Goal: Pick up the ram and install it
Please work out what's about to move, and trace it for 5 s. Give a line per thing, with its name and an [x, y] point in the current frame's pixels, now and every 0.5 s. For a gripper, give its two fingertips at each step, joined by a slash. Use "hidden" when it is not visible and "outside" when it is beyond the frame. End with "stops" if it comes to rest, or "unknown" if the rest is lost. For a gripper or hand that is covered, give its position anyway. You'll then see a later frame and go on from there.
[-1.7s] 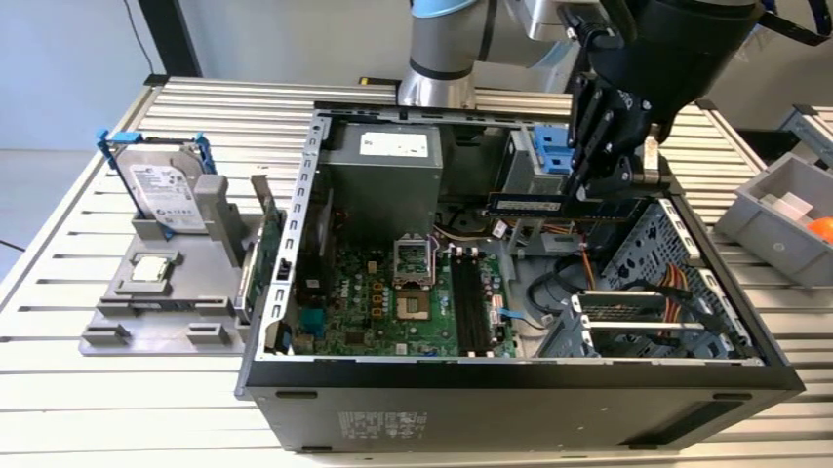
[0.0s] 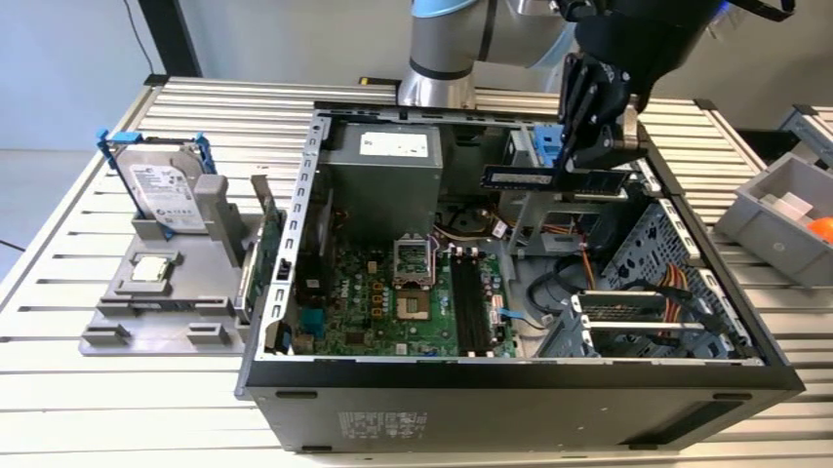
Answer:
gripper: [562, 181]/[562, 181] [561, 177]/[561, 177] [562, 175]/[562, 175] [562, 174]/[562, 174] [561, 174]/[561, 174] [556, 174]/[556, 174] [551, 175]/[551, 175] stops

